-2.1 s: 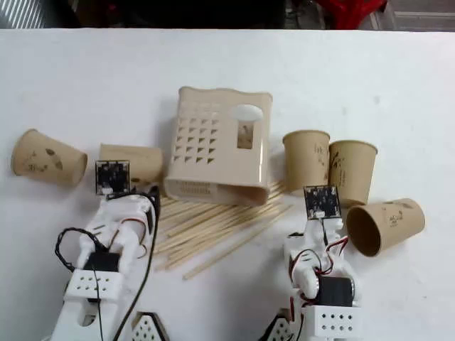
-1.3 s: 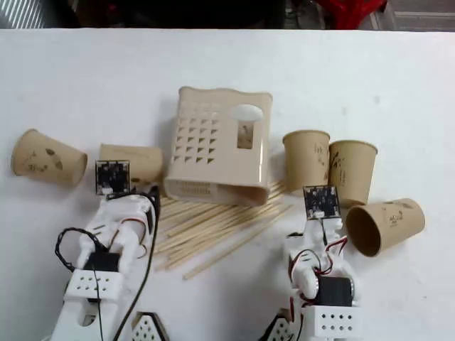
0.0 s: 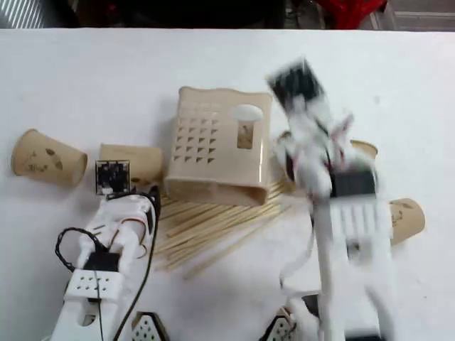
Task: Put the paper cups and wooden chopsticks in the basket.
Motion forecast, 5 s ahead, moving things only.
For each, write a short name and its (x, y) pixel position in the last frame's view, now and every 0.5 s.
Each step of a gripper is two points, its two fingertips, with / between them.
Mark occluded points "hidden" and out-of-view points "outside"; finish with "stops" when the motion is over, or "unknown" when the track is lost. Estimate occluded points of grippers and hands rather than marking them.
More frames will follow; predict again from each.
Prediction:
beige plastic basket: (219, 146) (219, 146) (219, 146) (219, 146) (218, 146) (219, 146) (220, 147) (225, 151) (239, 156) (224, 112) (220, 92)
brown paper cup: (385, 226) (385, 226) (385, 226) (385, 226) (385, 226) (385, 226) (385, 226) (386, 227) (392, 237) (399, 250) (395, 246)
brown paper cup: (307, 162) (307, 162) (307, 162) (307, 162) (307, 162) (307, 162) (307, 162) (313, 160) (346, 153) (380, 151) (380, 151)
brown paper cup: (351, 173) (351, 173) (351, 173) (351, 173) (351, 173) (351, 173) (351, 173) (358, 173) (392, 174) (425, 181) (433, 184)
left gripper: (122, 201)/(129, 202) (122, 201)/(129, 202) (122, 201)/(129, 202) (122, 201)/(129, 202) (122, 201)/(129, 202) (122, 201)/(129, 202) (122, 201)/(129, 202) (122, 201)/(129, 202) (122, 201)/(129, 202) (123, 201)/(130, 202) (116, 190)/(124, 190)
right gripper: (291, 131)/(303, 125) (246, 130)/(272, 117) (254, 128)/(281, 117) (260, 129)/(280, 121) (260, 131)/(275, 124) (257, 135)/(272, 128) (254, 138)/(270, 131) (252, 141)/(267, 134) (259, 128)/(271, 124) (277, 79)/(287, 77) (287, 58)/(297, 57)

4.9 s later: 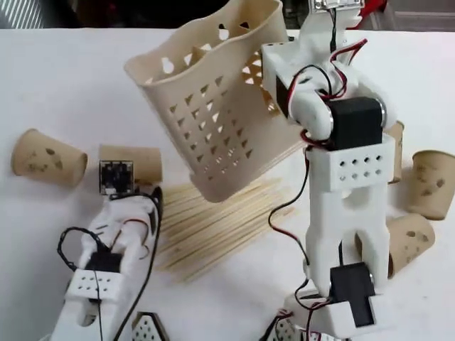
beige plastic basket: (220, 94) (216, 87) (213, 80) (215, 73) (214, 77) (214, 85) (217, 99) (220, 114) (191, 78) stops
left gripper: (124, 201)/(132, 202) (82, 145)/(91, 144) (39, 89)/(51, 87) (132, 50)/(149, 52) (147, 68)/(163, 74) (157, 83)/(171, 90) (160, 92)/(171, 99) (162, 101)/(171, 107) (155, 87)/(164, 92) (144, 70)/(159, 74) (153, 70)/(175, 62)
right gripper: (288, 58)/(299, 57) (282, 59)/(292, 58) (276, 60)/(286, 60) (267, 63)/(278, 63) (266, 70)/(277, 70) (266, 82)/(278, 82) (269, 99)/(285, 98) (272, 115)/(291, 114) (290, 121)/(310, 117) (302, 132)/(321, 129) (303, 152)/(321, 150)

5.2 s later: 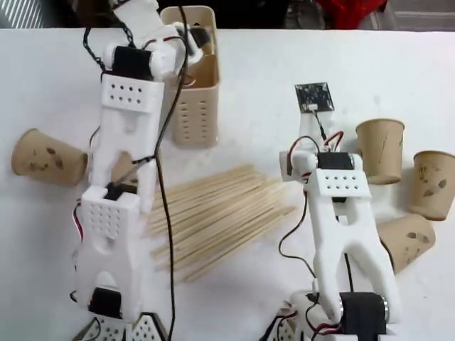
beige plastic basket: (191, 78) (188, 78) (188, 78) (188, 78) (186, 78) (179, 80) (185, 84) (191, 86) (191, 85) stops
left gripper: (156, 70)/(181, 57) (158, 71)/(182, 57) (158, 71)/(177, 60) (159, 71)/(172, 63) (159, 72)/(168, 66) (160, 75)/(169, 72) (165, 75)/(176, 74) (164, 74)/(183, 69) (162, 75)/(182, 64) (161, 75)/(178, 64) (159, 75)/(170, 68)

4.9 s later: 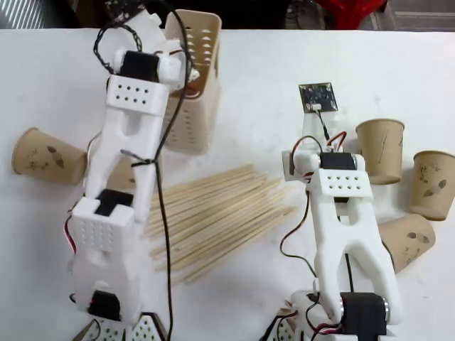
beige plastic basket: (190, 82) (190, 82) (190, 82) (186, 84) (202, 96) (213, 101) (242, 112) (224, 113) (215, 108) (208, 103) (207, 99)
left gripper: (161, 77)/(171, 70) (146, 64)/(164, 56) (141, 74)/(168, 67) (152, 81)/(166, 83) (178, 84)/(186, 90) (199, 84)/(205, 93) (227, 92)/(232, 101) (212, 92)/(218, 101) (187, 81)/(200, 87) (170, 74)/(188, 76) (175, 74)/(193, 73)
right gripper: (306, 161)/(324, 158) (306, 161)/(324, 158) (306, 161)/(324, 158) (306, 161)/(323, 158) (308, 161)/(326, 158) (314, 161)/(331, 158) (314, 161)/(331, 158) (314, 161)/(331, 158) (314, 161)/(331, 158) (314, 166)/(332, 164) (317, 188)/(335, 185)

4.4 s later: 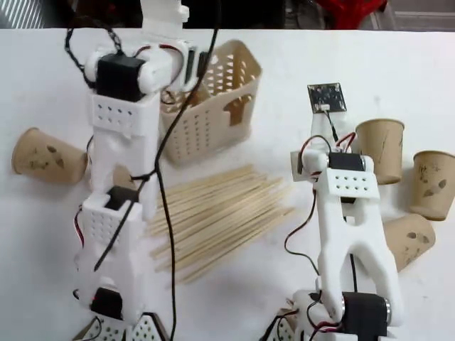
beige plastic basket: (208, 104) (207, 100) (206, 96) (205, 93) (205, 93) (205, 93) (205, 93) (208, 98) (216, 116) (214, 118) (217, 115)
left gripper: (169, 74)/(186, 77) (174, 74)/(192, 74) (178, 74)/(197, 71) (180, 74)/(200, 68) (178, 74)/(199, 64) (176, 73)/(198, 61) (177, 74)/(195, 62) (186, 76)/(195, 71) (201, 83)/(210, 81) (205, 84)/(215, 84) (200, 78)/(216, 81)
right gripper: (314, 161)/(331, 158) (317, 182)/(334, 179) (320, 204)/(337, 201) (321, 217)/(338, 213) stops

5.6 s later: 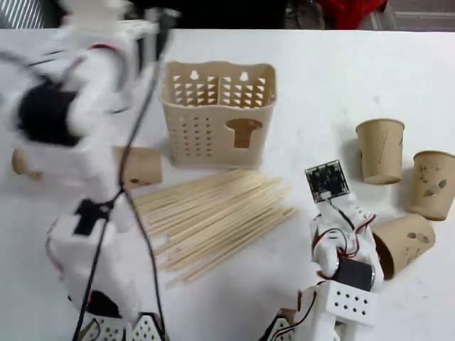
brown paper cup: (395, 246) (395, 246) (395, 246) (395, 246) (392, 243) (375, 257) (318, 158) (260, 60) (255, 73) (250, 86) (245, 97)
left gripper: (112, 60)/(130, 60) (78, 124)/(96, 126) (95, 170)/(110, 173) (102, 179)/(116, 182) (102, 179)/(116, 182) (108, 178)/(124, 180) (103, 176)/(121, 177) (97, 175)/(118, 173) stops
right gripper: (327, 220)/(344, 215) (368, 222)/(387, 216) (372, 237)/(392, 228) (367, 259)/(385, 246) (370, 253)/(378, 246) (364, 251)/(372, 247) (327, 156)/(336, 151) (290, 60)/(299, 56) (313, 68)/(325, 66) (337, 76)/(352, 76) (355, 82)/(373, 85)

